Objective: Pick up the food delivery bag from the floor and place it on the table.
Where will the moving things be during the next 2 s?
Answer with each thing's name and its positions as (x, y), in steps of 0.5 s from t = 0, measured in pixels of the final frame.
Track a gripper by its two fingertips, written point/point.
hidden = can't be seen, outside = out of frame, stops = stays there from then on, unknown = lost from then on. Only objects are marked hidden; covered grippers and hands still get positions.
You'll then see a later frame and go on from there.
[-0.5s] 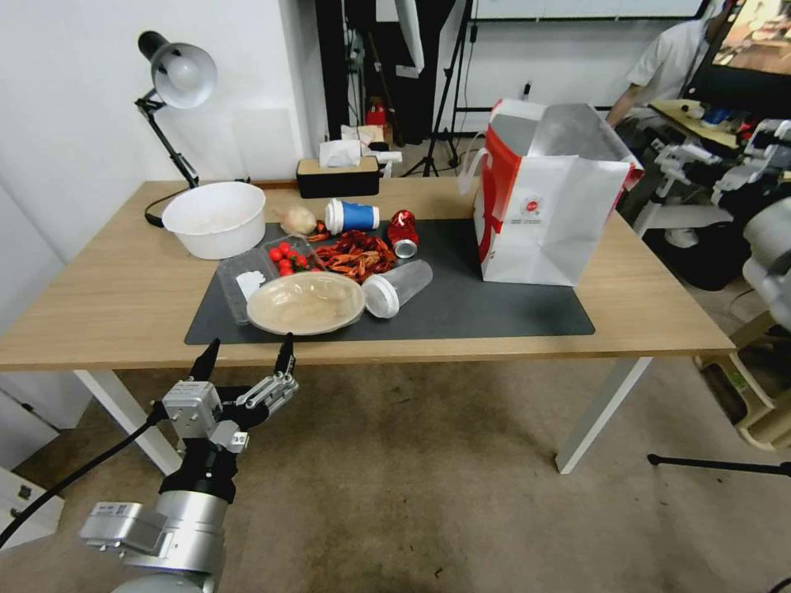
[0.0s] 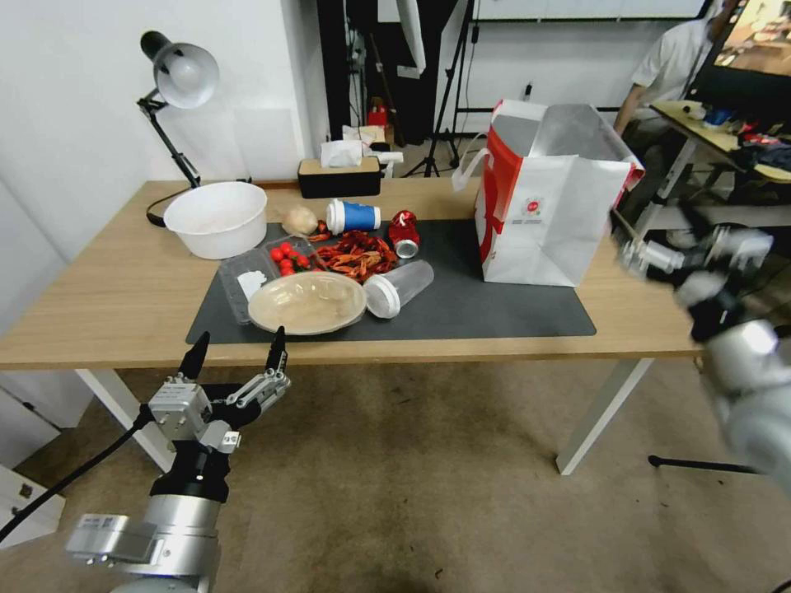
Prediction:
robot's left gripper: (211, 333)/(283, 328) (227, 352)/(293, 350) (231, 371)/(295, 370) (227, 379)/(290, 378) (227, 379)/(290, 378)
robot's right gripper: (679, 205)/(612, 214) (631, 334)/(570, 342) (603, 350)/(548, 355) (589, 356)/(537, 359) (590, 356)/(537, 359)

